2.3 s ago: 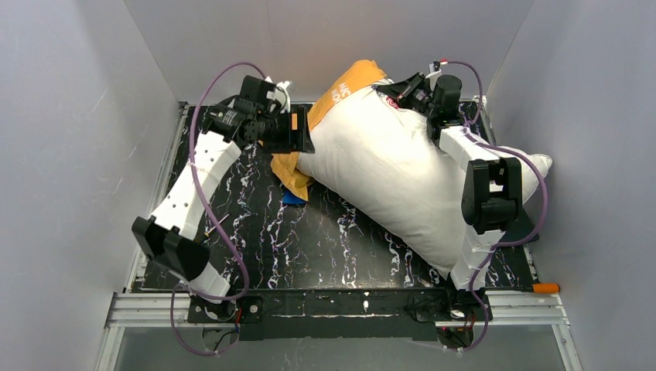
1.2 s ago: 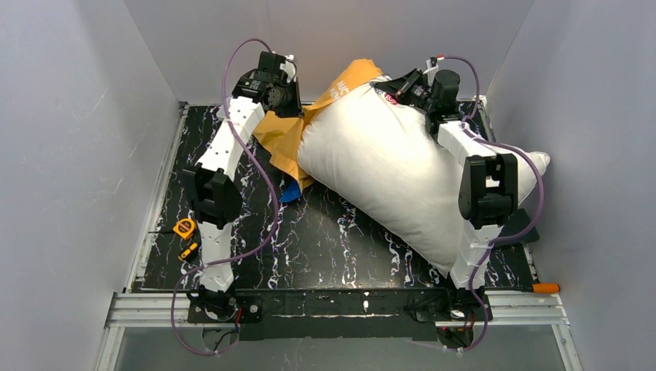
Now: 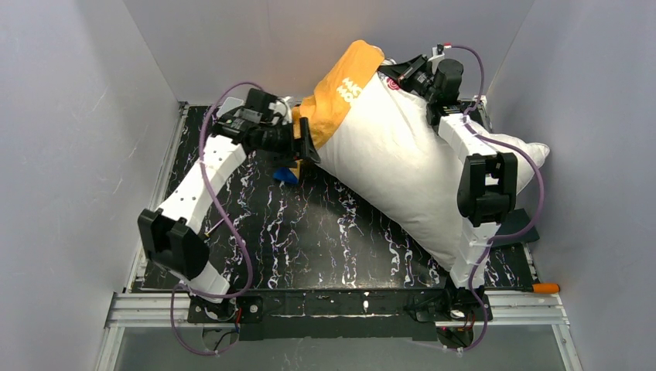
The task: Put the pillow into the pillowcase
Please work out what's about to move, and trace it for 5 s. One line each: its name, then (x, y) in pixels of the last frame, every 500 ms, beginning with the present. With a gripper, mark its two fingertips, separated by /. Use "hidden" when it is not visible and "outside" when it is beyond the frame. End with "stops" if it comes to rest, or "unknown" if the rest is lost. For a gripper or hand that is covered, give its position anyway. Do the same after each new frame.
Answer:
white pillow: (410, 155) (409, 153) (407, 151) (408, 144) (412, 137) (415, 142) (410, 157) (404, 172) (406, 177) (406, 178) (400, 175)
orange and blue pillowcase: (326, 106) (324, 104) (324, 101) (323, 106) (318, 119) (315, 123) (304, 133) (293, 147) (293, 154) stops
left gripper: (320, 161)/(306, 122) (307, 162)/(297, 141) (308, 159)/(304, 151) (319, 170)/(314, 166) (347, 193)/(341, 192) (362, 191)/(374, 171) (348, 143)/(350, 106) (333, 100)/(317, 65) (334, 114)/(328, 102) (336, 112)/(333, 108) (339, 107)/(336, 103)
right gripper: (378, 68)/(382, 72) (377, 66)/(381, 70) (377, 62)/(381, 66) (378, 58)/(382, 62) (378, 61)/(382, 65) (375, 68)/(379, 72) (355, 87)/(359, 91) (335, 107)/(339, 111) (336, 114)/(340, 119) (336, 114)/(340, 118) (338, 109)/(342, 114)

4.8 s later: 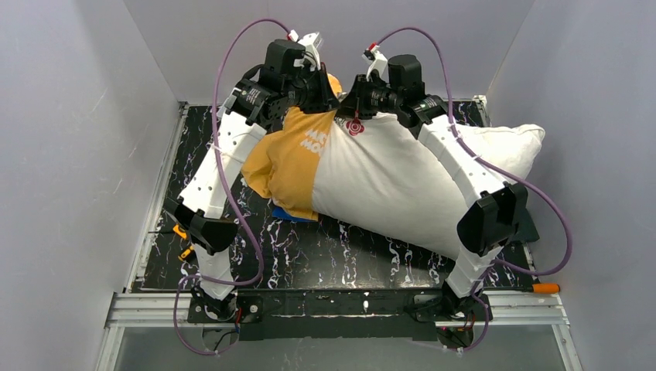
white pillow: (405, 177) (392, 171) (381, 164) (381, 164) (381, 164) (382, 163) (378, 160) (379, 157) (380, 153) stops
orange and blue pillowcase: (293, 157) (287, 160) (273, 155) (275, 156) (275, 156) (278, 156) (282, 162) (275, 156) (281, 147) stops
left gripper: (337, 107)/(334, 102) (342, 109)/(339, 105) (399, 140)/(392, 128) (331, 132)/(334, 91) (312, 139)/(312, 132) (310, 131)/(311, 125) (355, 122)/(352, 118) (354, 149)/(351, 137) (321, 174)/(319, 146) (301, 194)/(295, 158) (307, 176)/(304, 171)
right gripper: (336, 112)/(340, 116) (341, 106)/(345, 111) (331, 93)/(335, 99) (329, 92)/(333, 97) (326, 93)/(331, 97) (328, 90)/(333, 95) (342, 88)/(346, 93) (351, 93)/(359, 98) (373, 119)/(393, 123) (393, 145)/(419, 148) (390, 147)/(395, 149)

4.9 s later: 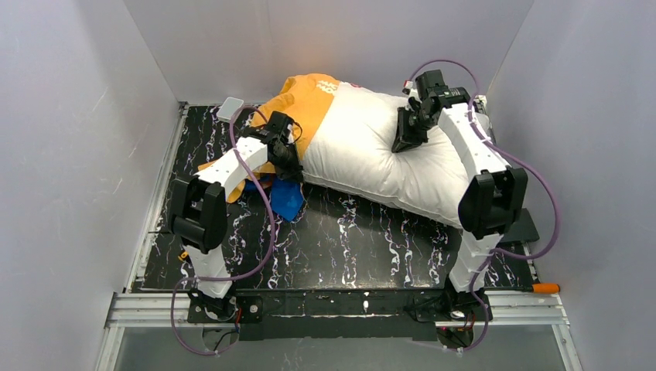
white pillow: (381, 150) (390, 143) (389, 145) (388, 147) (363, 149) (293, 147) (290, 149) (291, 146) (300, 121) (310, 94) (303, 82)
orange and blue pillowcase: (281, 141) (282, 143) (292, 175) (287, 174) (275, 176) (196, 169) (193, 170) (194, 170) (208, 176) (223, 182) (218, 183)
left gripper: (302, 180)/(300, 174) (337, 148)/(333, 145) (359, 163)/(348, 156) (359, 131)/(344, 87) (342, 129)/(332, 87) (353, 128)/(347, 87) (365, 174)/(381, 144) (363, 152)/(370, 147) (348, 96)/(353, 89) (331, 38)/(337, 28) (310, 16)/(315, 4)
right gripper: (393, 150)/(398, 152) (371, 128)/(376, 132) (370, 128)/(380, 135) (439, 123)/(468, 139) (396, 133)/(420, 145) (406, 117)/(432, 138) (417, 148)/(438, 169) (418, 160)/(439, 181) (374, 165)/(384, 191) (327, 169)/(327, 201) (283, 176)/(282, 202)

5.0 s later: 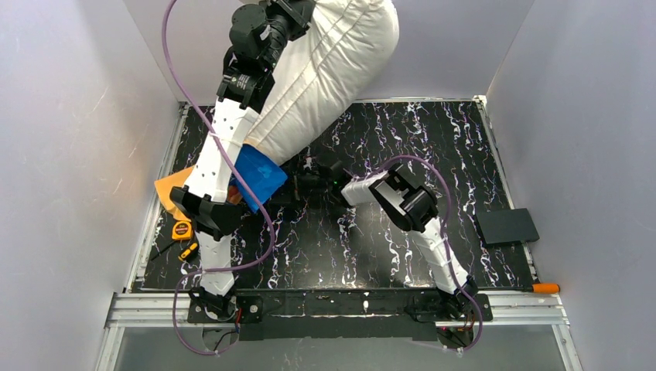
white pillow: (302, 82) (295, 82) (289, 79) (280, 69) (283, 59) (319, 102) (349, 120) (351, 142) (347, 154) (341, 155) (319, 164)
orange and blue pillowcase: (217, 182) (213, 180) (210, 177) (230, 173) (311, 153) (423, 127) (431, 109) (431, 135) (430, 142) (425, 136) (406, 131)
left gripper: (309, 15)/(313, 3) (286, 16)/(289, 3) (274, 16)/(276, 4) (257, 24)/(258, 14) (236, 48)/(237, 35) (248, 110)/(251, 97) (298, 164)/(298, 157) (294, 188)/(289, 150) (273, 163)/(262, 125) (280, 159)/(275, 140) (288, 151)/(285, 138)
right gripper: (280, 176)/(279, 202) (267, 181)/(265, 208) (259, 178)/(261, 190) (293, 139)/(295, 146) (333, 66)/(338, 72) (351, 35)/(356, 40) (352, 48)/(357, 53) (353, 100)/(384, 105) (362, 105)/(390, 109) (356, 89)/(371, 93) (346, 85)/(351, 89)

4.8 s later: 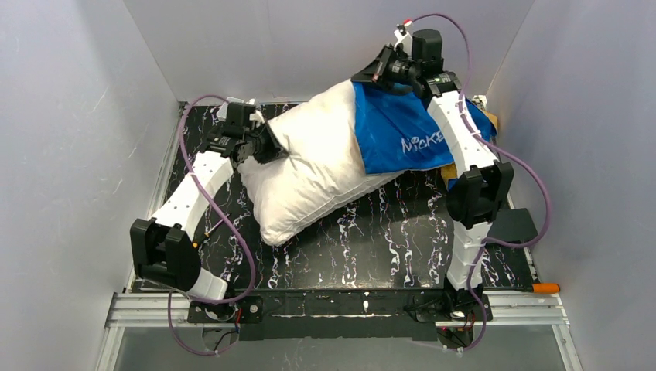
white pillow: (337, 156) (281, 182) (263, 188) (266, 185) (271, 182) (275, 180) (283, 176) (298, 170) (314, 164) (325, 165) (326, 169)
orange and blue pillowcase: (420, 131) (378, 131) (362, 130) (361, 127) (362, 124) (362, 121) (365, 118) (371, 111) (376, 105) (382, 100) (383, 98)
left gripper: (286, 157)/(285, 152) (294, 139)/(285, 110) (266, 173)/(264, 153) (234, 213)/(244, 207) (227, 219)/(243, 208) (220, 225)/(242, 209) (235, 219)/(251, 205) (267, 203)/(278, 195) (299, 187)/(306, 184) (327, 170)/(331, 166) (333, 114)/(310, 78)
right gripper: (352, 78)/(357, 82) (335, 100)/(340, 104) (324, 104)/(333, 112) (320, 105)/(333, 114) (322, 115)/(337, 118) (324, 124)/(341, 122) (326, 118)/(341, 115) (326, 99)/(337, 99) (326, 80)/(332, 83) (347, 59)/(352, 63) (355, 50)/(360, 55)

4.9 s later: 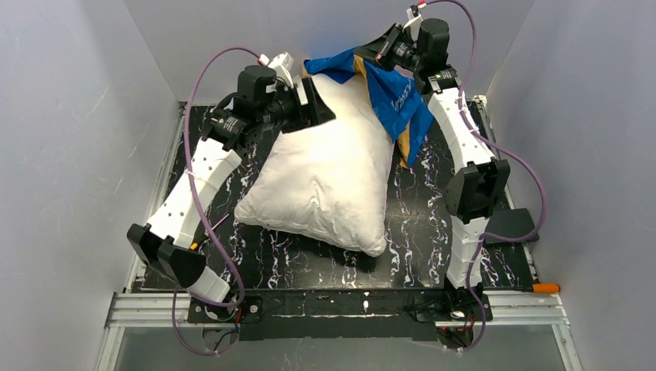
white pillow: (326, 169) (326, 169) (326, 169) (327, 171) (328, 176) (328, 180) (328, 180) (328, 184) (323, 196) (316, 206) (321, 195)
orange and blue pillowcase: (383, 98) (383, 97) (383, 97) (374, 95) (346, 99) (324, 111) (323, 112) (338, 115) (369, 128) (375, 137) (379, 132)
left gripper: (333, 117)/(309, 81) (335, 93)/(319, 61) (333, 86)/(325, 69) (303, 83)/(302, 78) (243, 113)/(249, 99) (228, 177)/(243, 149) (256, 198)/(268, 178) (290, 152)/(293, 148) (280, 131)/(288, 119) (227, 205)/(253, 182) (254, 205)/(271, 191)
right gripper: (355, 50)/(360, 55) (355, 48)/(360, 53) (356, 47)/(361, 52) (356, 58)/(361, 63) (349, 90)/(363, 92) (326, 117)/(353, 114) (313, 130)/(330, 127) (331, 129)/(337, 130) (335, 135)/(349, 132) (335, 142)/(361, 133) (358, 125)/(371, 122)

